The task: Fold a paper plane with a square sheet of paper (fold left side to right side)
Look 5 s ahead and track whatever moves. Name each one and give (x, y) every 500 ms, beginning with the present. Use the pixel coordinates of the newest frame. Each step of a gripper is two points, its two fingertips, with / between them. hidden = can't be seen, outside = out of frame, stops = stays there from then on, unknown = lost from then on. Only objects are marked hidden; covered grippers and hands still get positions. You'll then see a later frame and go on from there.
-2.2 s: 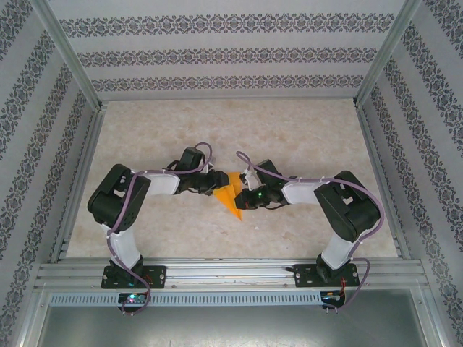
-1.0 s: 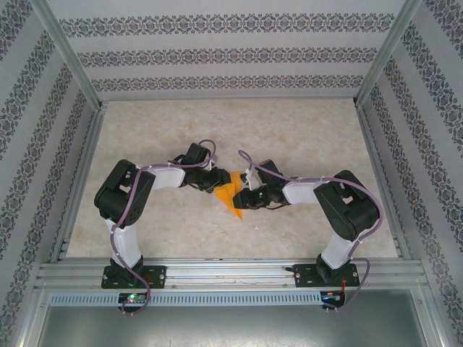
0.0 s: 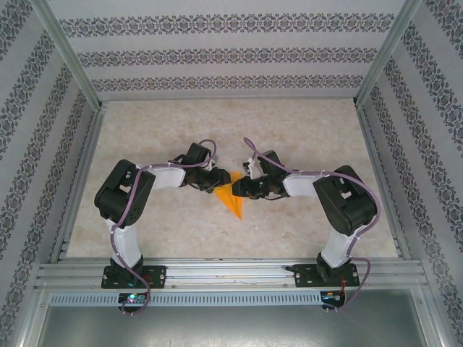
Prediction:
robot's left gripper: (224, 187)/(231, 184) (224, 187)/(231, 184) (223, 187)/(231, 184) (224, 187)/(231, 184) (224, 187)/(231, 184) (224, 187)/(231, 184) (224, 187)/(231, 184) (224, 187)/(231, 183) (222, 186)/(230, 182) (237, 183)/(238, 183) (235, 187)/(235, 186)

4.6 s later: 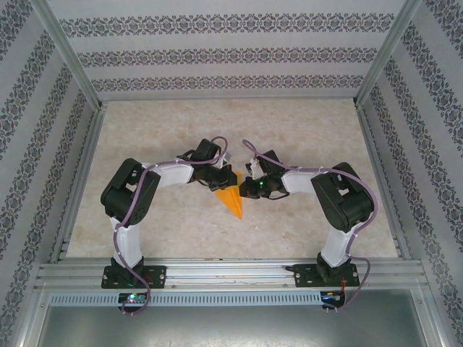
robot's right gripper: (239, 195)/(240, 195) (239, 195)/(240, 195) (239, 195)/(239, 195) (241, 188)/(245, 190) (242, 198)/(243, 198) (234, 208)/(234, 208) (237, 214)/(237, 214) (238, 215)/(238, 215) (238, 216)/(238, 216) (238, 217)/(238, 217) (240, 223)/(240, 223)

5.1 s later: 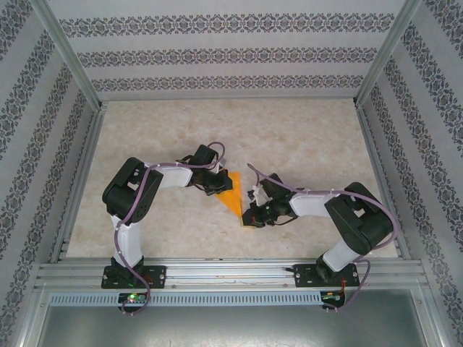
robot's left gripper: (232, 190)/(232, 190) (232, 190)/(232, 190) (232, 190)/(232, 190) (232, 190)/(232, 190) (231, 188)/(233, 187) (232, 188)/(232, 188) (235, 195)/(235, 195) (235, 197)/(235, 197) (235, 196)/(235, 195) (232, 186)/(232, 186) (230, 176)/(231, 176)
robot's right gripper: (242, 225)/(242, 225) (238, 205)/(238, 205) (236, 207)/(236, 207) (238, 209)/(238, 209) (238, 209)/(238, 209) (238, 209)/(238, 209) (238, 209)/(238, 209) stops

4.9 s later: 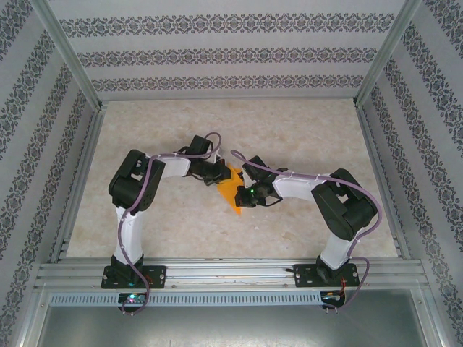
robot's left gripper: (231, 179)/(231, 179) (231, 170)/(231, 170) (229, 160)/(229, 160) (223, 154)/(223, 154) (236, 179)/(236, 179) stops
robot's right gripper: (238, 205)/(238, 205) (238, 204)/(238, 204) (238, 204)/(239, 204) (239, 204)/(239, 204) (239, 204)/(239, 204) (241, 204)/(241, 204) (237, 192)/(237, 192) (233, 197)/(233, 197) (233, 198)/(233, 198) (234, 200)/(234, 200) (237, 205)/(237, 205)

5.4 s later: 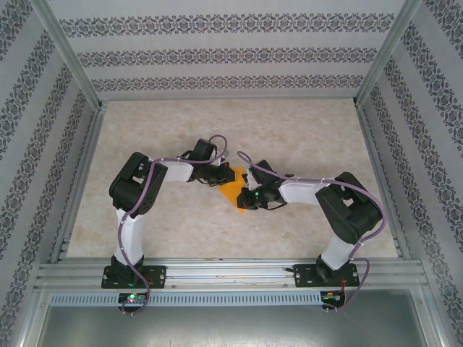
orange folded paper: (232, 186) (232, 186) (232, 186) (232, 185) (232, 185) (232, 185) (232, 179) (230, 163) (228, 148) (229, 140) (232, 138)
robot's left gripper: (235, 180)/(235, 180) (235, 180)/(235, 180) (235, 180)/(235, 180) (235, 179)/(237, 179) (226, 152)/(232, 151) (203, 158)/(210, 157) (191, 149)/(202, 147) (208, 125)/(213, 127) (226, 133)/(228, 136) (231, 135)/(231, 136) (231, 133)/(231, 133)
robot's right gripper: (239, 207)/(239, 207) (241, 209)/(241, 209) (243, 212)/(243, 212) (250, 214)/(252, 214) (247, 188)/(256, 190) (238, 181)/(242, 182) (245, 169)/(245, 169) (253, 140)/(253, 140) (242, 141)/(242, 141) (239, 141)/(239, 141) (251, 140)/(255, 132)

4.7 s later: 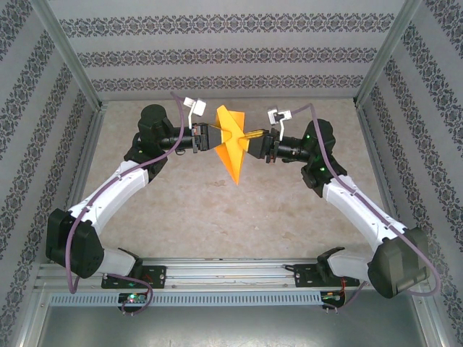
orange folded paper: (231, 140) (233, 136) (233, 135) (231, 137) (232, 139) (238, 140) (253, 144) (260, 153) (257, 163) (255, 172) (252, 178)
robot's left gripper: (231, 135)/(231, 135) (231, 132)/(231, 132) (231, 130)/(231, 130) (231, 130)/(231, 130) (230, 128)/(232, 132) (194, 121)/(205, 127) (167, 126)/(185, 131) (166, 127)/(185, 132) (168, 132)/(186, 136) stops
robot's right gripper: (240, 141)/(241, 139) (254, 146)/(261, 137) (240, 156)/(244, 151) (239, 147)/(240, 145) (239, 148)/(239, 148) (244, 150)/(244, 150) (257, 150)/(257, 150) (262, 158)/(262, 158) (257, 166)/(257, 166) (253, 177)/(253, 177) (247, 185)/(252, 182)

